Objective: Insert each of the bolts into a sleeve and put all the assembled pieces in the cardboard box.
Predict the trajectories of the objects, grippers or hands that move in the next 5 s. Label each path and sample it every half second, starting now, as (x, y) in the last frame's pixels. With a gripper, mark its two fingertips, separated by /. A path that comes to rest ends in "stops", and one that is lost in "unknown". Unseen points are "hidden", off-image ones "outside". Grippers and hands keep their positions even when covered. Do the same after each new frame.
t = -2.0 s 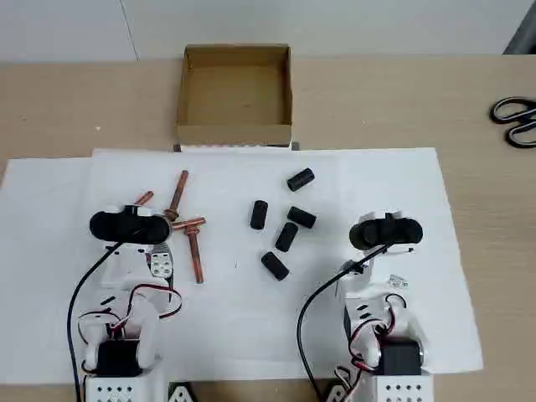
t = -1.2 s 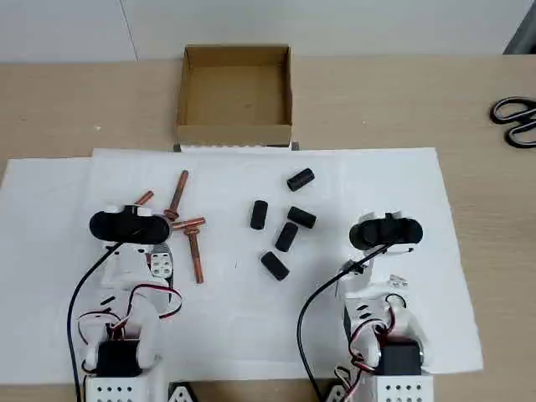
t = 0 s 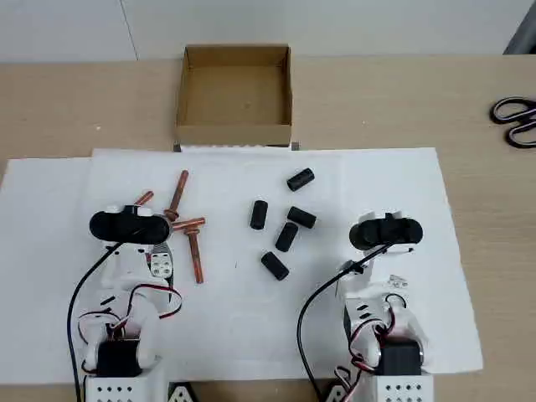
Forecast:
left gripper: (151, 228)/(159, 229) (151, 228)/(159, 229) (151, 228)/(159, 229) (151, 228)/(159, 229) (151, 228)/(159, 229) (151, 228)/(159, 229) (156, 228)/(164, 230) (160, 231)/(168, 233) (161, 228)/(169, 231) (162, 207)/(170, 209) (142, 198)/(151, 198)
right gripper: (364, 234)/(373, 233) (364, 234)/(373, 233) (364, 234)/(373, 233) (364, 234)/(373, 233) (358, 238)/(387, 232) (363, 238)/(396, 233) (366, 236)/(398, 237) (359, 229)/(390, 235) (343, 212)/(372, 218) (309, 198)/(338, 200) (273, 196)/(301, 193)

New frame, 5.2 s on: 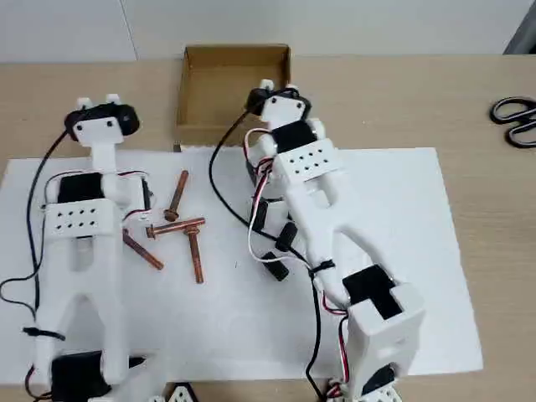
black sleeve: (259, 214) (259, 214) (259, 214) (260, 214) (284, 215) (339, 216) (388, 225) (405, 262) (404, 268) stops
left gripper: (129, 199)/(137, 199) (106, 209)/(115, 207) (91, 218)/(100, 215) (89, 224)/(97, 220) (96, 220)/(105, 218) (115, 212)/(123, 211) (130, 209)/(138, 209) (135, 220)/(145, 221) (158, 228)/(169, 229) (175, 234)/(186, 236) (179, 238)/(209, 237)
right gripper: (260, 198)/(288, 193) (247, 206)/(277, 198) (239, 214)/(270, 205) (243, 218)/(269, 210) (274, 216)/(292, 212) (328, 214)/(348, 215) (376, 222)/(397, 226) (393, 256)/(416, 263) (392, 262)/(415, 270) stops

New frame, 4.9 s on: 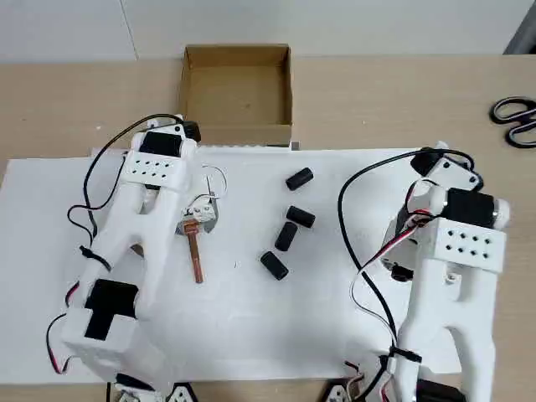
black sleeve: (404, 268) (404, 268) (404, 268) (391, 255) (370, 233) (342, 254) (311, 270) (283, 281) hidden hidden hidden
copper bolt: (195, 254) (195, 254) (197, 253) (202, 238) (209, 213) (209, 202) (207, 208) (209, 223) (219, 240) (227, 246) (231, 249)
left gripper: (178, 234)/(209, 233) (181, 248)/(208, 245) (188, 250)/(205, 248) (196, 232)/(208, 232) (203, 203)/(215, 205) (202, 192)/(218, 193) (194, 198)/(210, 192) (195, 216)/(210, 207) (207, 232)/(222, 224) (216, 238)/(230, 231) (220, 240)/(235, 233)
right gripper: (392, 262)/(415, 270) (392, 262)/(415, 270) (392, 262)/(415, 270) (379, 252)/(402, 257) (357, 236)/(382, 236) (328, 258)/(354, 253) (298, 272)/(322, 264) (266, 287)/(287, 271) (256, 289)/(275, 271) (255, 289)/(275, 270) (253, 286)/(271, 266)

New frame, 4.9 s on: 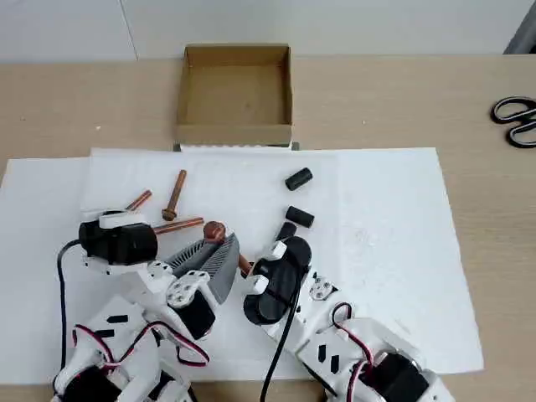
black sleeve: hidden hidden (249, 265) (245, 263) (248, 265) (258, 257) (268, 249) (285, 227) (305, 196) (308, 151) (286, 83)
copper bolt: (231, 248) (232, 251) (234, 254) (239, 260) hidden hidden (271, 243) (284, 224) (305, 193) (308, 147) (285, 80)
left gripper: (220, 240)/(234, 233) (220, 242)/(236, 234) (220, 243)/(238, 235) (215, 239)/(261, 242) (207, 221)/(245, 226) (187, 224)/(214, 225) (168, 226)/(183, 224) (161, 228)/(171, 226) (162, 230)/(171, 230) (161, 231)/(170, 233) (157, 231)/(167, 233)
right gripper: (255, 288)/(274, 270) (246, 276)/(259, 253) (240, 268)/(248, 243) (240, 268)/(247, 243) (240, 268)/(248, 243) (249, 261)/(262, 239) (258, 255)/(275, 235) (274, 233)/(293, 217) (293, 200)/(315, 188) (296, 154)/(318, 145) (276, 87)/(296, 80)

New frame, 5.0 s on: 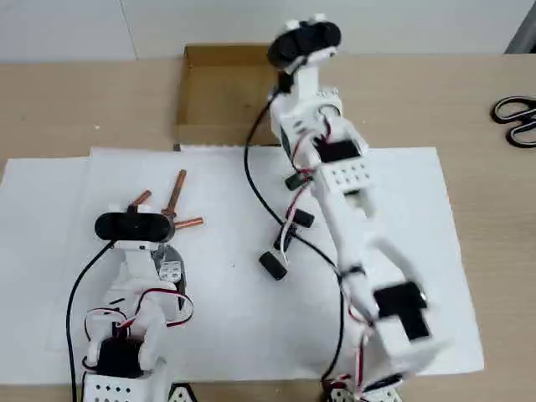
black sleeve: (286, 83) (272, 70) (262, 93) hidden hidden hidden hidden (276, 111) stops
copper bolt: (285, 80) (271, 68) (263, 93) (273, 107) hidden hidden hidden (275, 107) stops
black sleeve: (300, 217) (300, 217) (300, 217) (300, 217) (300, 217) (300, 217) (300, 217) (300, 217) (302, 208) (305, 197) (367, 224)
left gripper: (157, 231)/(167, 233) (157, 231)/(167, 233) (157, 231)/(167, 233) (157, 231)/(167, 233) (157, 231)/(167, 233) (157, 231)/(167, 233) (157, 231)/(167, 233) (157, 231)/(167, 233) (157, 231)/(167, 233) (157, 231)/(167, 233) (142, 224)/(156, 226)
right gripper: (276, 87)/(296, 80) (263, 75)/(281, 68) (255, 99)/(274, 90) (260, 104)/(286, 93) (280, 179)/(307, 181) (286, 199)/(307, 183) (289, 211)/(306, 194) (293, 223)/(304, 205) (297, 216)/(307, 198) (300, 205)/(311, 188) (359, 232)/(371, 215)

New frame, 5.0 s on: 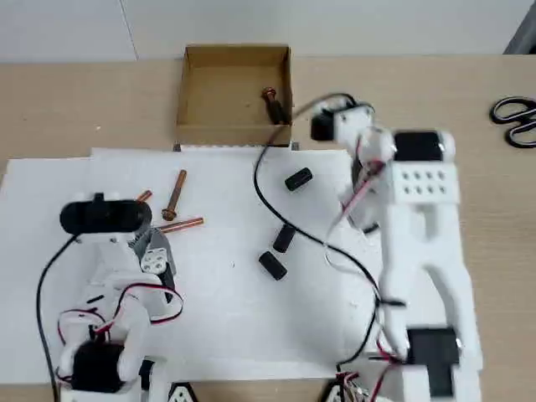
black sleeve: (367, 224) (394, 287) hidden hidden hidden hidden hidden hidden (415, 262) hidden hidden
copper bolt: hidden (138, 249) (138, 249) (138, 249) (138, 249) (137, 249) (135, 250) (123, 217) (165, 187) (191, 183) (214, 193)
left gripper: (142, 224)/(156, 226) (131, 238)/(151, 224) (126, 242)/(146, 227) (122, 246)/(142, 231) (120, 249)/(139, 234) (120, 249)/(138, 237) (122, 248)/(134, 240) (110, 212)/(121, 205) (155, 173)/(168, 166) (179, 159)/(193, 152) (199, 175)/(216, 169)
right gripper: (359, 232)/(371, 215) (387, 293)/(399, 277) (401, 287)/(418, 281) (415, 281)/(436, 285) (420, 279)/(443, 286) (420, 279)/(443, 286) (420, 279)/(443, 286) (426, 275)/(450, 282) (406, 261)/(433, 263) (359, 252)/(385, 245) (313, 253)/(336, 241)

